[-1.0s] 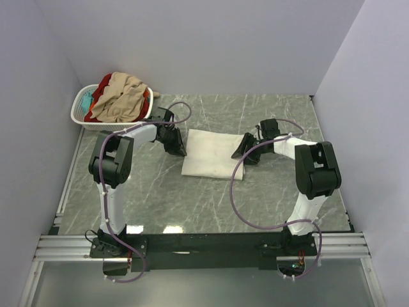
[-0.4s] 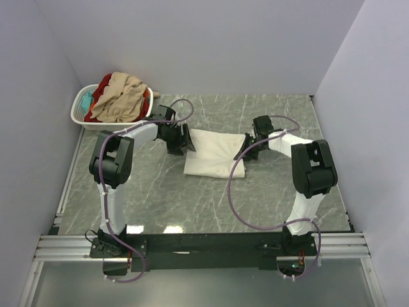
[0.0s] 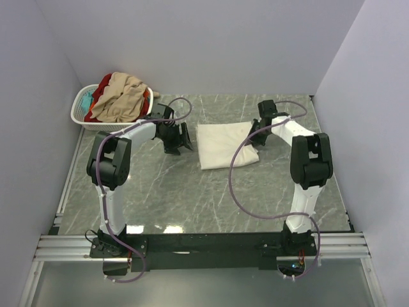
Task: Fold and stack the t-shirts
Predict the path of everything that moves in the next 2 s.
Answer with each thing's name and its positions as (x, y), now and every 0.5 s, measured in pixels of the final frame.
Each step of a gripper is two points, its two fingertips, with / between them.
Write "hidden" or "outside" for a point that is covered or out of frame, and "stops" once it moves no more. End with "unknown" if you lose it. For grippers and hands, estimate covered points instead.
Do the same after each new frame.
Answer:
folded white t-shirt: (227, 145) (257, 130) (276, 120) (282, 120) (282, 120)
robot's left gripper: (180, 154)/(193, 149) (176, 153)/(189, 149) (176, 151)/(189, 147) (175, 152)/(188, 147) (169, 151)/(183, 148)
robot's right gripper: (247, 145)/(247, 145) (277, 134)/(277, 134) (297, 125)/(297, 125) (304, 119)/(314, 128) (306, 123)/(319, 135)

